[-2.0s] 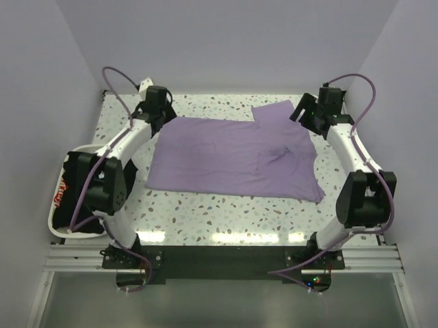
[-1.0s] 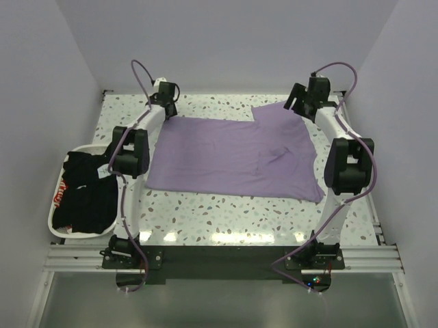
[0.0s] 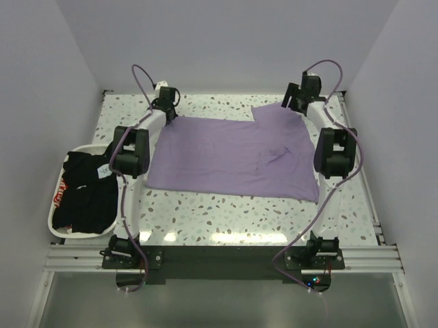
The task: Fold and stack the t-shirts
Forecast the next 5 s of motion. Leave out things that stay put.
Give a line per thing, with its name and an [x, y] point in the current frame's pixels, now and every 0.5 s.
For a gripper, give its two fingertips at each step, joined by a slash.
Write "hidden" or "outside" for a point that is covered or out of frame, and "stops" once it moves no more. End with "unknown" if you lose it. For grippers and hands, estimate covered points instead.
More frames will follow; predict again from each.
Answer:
purple t-shirt: [237, 155] [237, 155] [237, 155] [237, 155] [237, 151] [236, 153] [236, 156] [235, 160] [235, 164] stops
robot's left gripper: [167, 115]/[168, 115] [168, 115]/[169, 114] [168, 115]/[169, 114] [168, 114]/[169, 114] [167, 114]/[168, 114] [163, 112]/[164, 111] [159, 114]/[160, 114] [156, 122]/[157, 121] [155, 131]/[156, 130] [146, 153]/[155, 144] [159, 151]/[168, 142]
robot's right gripper: [285, 103]/[299, 107] [285, 104]/[298, 108] [282, 105]/[292, 108] [283, 107]/[283, 107] [290, 96]/[290, 96] [293, 106]/[293, 106] [300, 114]/[300, 114] [301, 133]/[301, 133] [297, 150]/[297, 150] [291, 159]/[296, 162] [285, 150]/[294, 154]

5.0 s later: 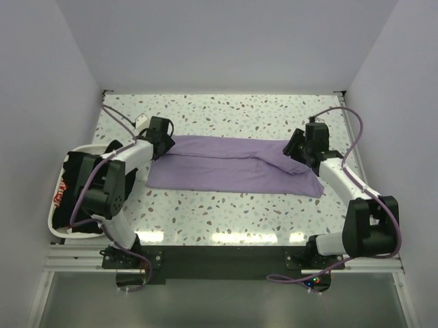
robot's left gripper: [159, 152]/[168, 144] [158, 157]/[166, 149] [160, 153]/[163, 150] [161, 150]/[162, 150] [161, 150]/[161, 150] [161, 149]/[161, 149] [160, 145]/[160, 145] stops
robot's right gripper: [285, 150]/[293, 154] [284, 156]/[295, 161] [283, 158]/[294, 164] [286, 164]/[298, 170] [292, 171]/[296, 173] [295, 168]/[295, 168] [302, 161]/[302, 161] [292, 167]/[299, 171] [290, 169]/[297, 174] [296, 166]/[296, 166] [305, 159]/[305, 159]

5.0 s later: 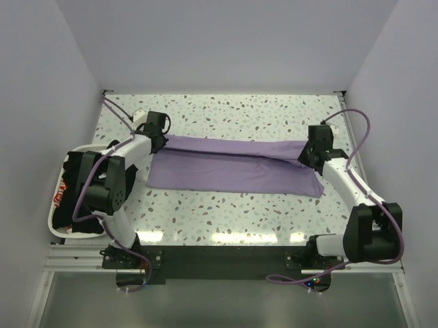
robot's left gripper: [157, 144]/[157, 144] [156, 156]/[159, 154] [158, 147]/[169, 137] [178, 151]/[192, 148] [178, 153]/[192, 151] [178, 153]/[192, 151] [178, 154]/[192, 153] [178, 154]/[193, 153] [179, 156]/[193, 154] [186, 170]/[199, 166] [187, 174]/[195, 172]
robot's right gripper: [305, 159]/[305, 159] [300, 172]/[304, 173] [287, 156]/[299, 160] [270, 152]/[281, 155] [268, 154]/[270, 155] [266, 158]/[266, 158] [258, 172]/[258, 172] [255, 175]/[256, 175] [263, 171]/[267, 171] [280, 170]/[285, 172] [277, 172]/[283, 176]

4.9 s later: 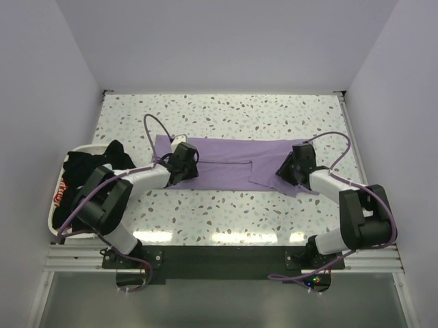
robot's left gripper: [187, 174]/[195, 172] [195, 185]/[203, 184] [235, 199]/[243, 199] [246, 194]/[255, 195] [217, 196]/[226, 198] [216, 206]/[225, 209] [218, 207]/[230, 210] [198, 188]/[213, 187] [192, 206]/[206, 205] [194, 213]/[206, 212] [195, 213]/[207, 212]
robot's right gripper: [277, 173]/[283, 177] [276, 151]/[282, 154] [263, 130]/[270, 131] [249, 124]/[264, 124] [251, 128]/[267, 128] [247, 125]/[262, 125] [245, 122]/[260, 123] [246, 134]/[260, 136] [227, 218]/[236, 216] [222, 232]/[230, 230] [225, 230]/[228, 230]

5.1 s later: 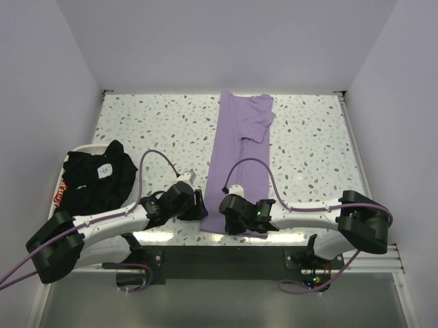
purple t-shirt: [240, 167] [240, 167] [242, 167] [242, 167] [242, 167] [242, 167] [242, 167] [242, 167] [243, 163] [243, 148] [243, 141]
robot's left gripper: [195, 213]/[207, 213] [195, 213]/[207, 213] [195, 217]/[205, 217] [197, 218]/[205, 219] [200, 224]/[207, 225] [200, 225]/[207, 226] [202, 226]/[209, 226] [211, 230]/[213, 231] [224, 215]/[224, 215] [236, 170]/[237, 170] [227, 146]/[228, 146]
robot's right gripper: [227, 230]/[227, 230] [230, 229]/[230, 229] [235, 233]/[235, 233] [239, 227]/[250, 225] [271, 221]/[279, 222] [270, 236]/[275, 237] [268, 236]/[272, 237] [268, 235]/[269, 235] [268, 221]/[268, 221] [258, 169]/[258, 169] [260, 145]/[260, 145]

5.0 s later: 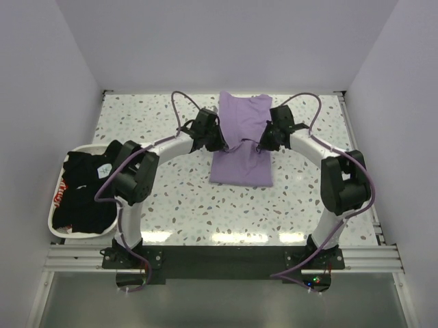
robot's left gripper: [228, 147]/[228, 147] [226, 141]/[227, 141] [222, 142]/[224, 141] [218, 132]/[220, 131] [232, 142]/[232, 142] [225, 149]/[225, 149] [221, 148]/[221, 148] [224, 169]/[225, 169] [220, 180]/[220, 180] [214, 179]/[215, 178] [207, 181]/[213, 180]
robot's right gripper: [259, 146]/[259, 146] [263, 145]/[263, 145] [267, 143]/[269, 144] [266, 133]/[275, 138] [251, 140]/[259, 143] [257, 141]/[268, 143] [258, 138]/[272, 141] [247, 160]/[260, 161] [256, 181]/[268, 181] [264, 178]/[276, 180] [266, 182]/[277, 185]

